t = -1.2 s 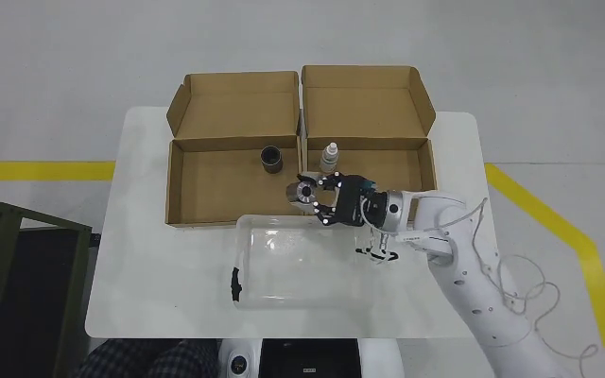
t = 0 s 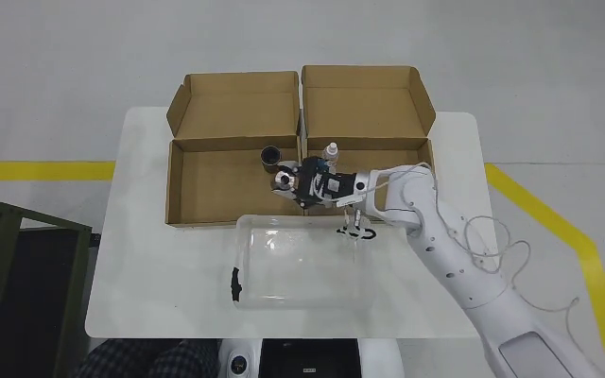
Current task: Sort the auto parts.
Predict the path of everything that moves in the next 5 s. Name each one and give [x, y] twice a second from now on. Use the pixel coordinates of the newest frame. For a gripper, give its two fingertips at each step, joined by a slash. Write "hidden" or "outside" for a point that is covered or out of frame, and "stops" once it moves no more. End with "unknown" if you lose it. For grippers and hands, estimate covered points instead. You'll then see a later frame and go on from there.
silver metal cylindrical part: [285, 180] hidden hidden hidden hidden hidden hidden [272, 191] stops
robot's right gripper: [273, 189]/[277, 171] [262, 187]/[265, 171] [264, 190]/[267, 175] [264, 196]/[267, 181] [265, 196]/[267, 182] [264, 200]/[266, 180] [255, 197]/[257, 173] [264, 189]/[271, 158] [303, 196]/[325, 149] [345, 207]/[389, 156] [389, 224]/[445, 184]

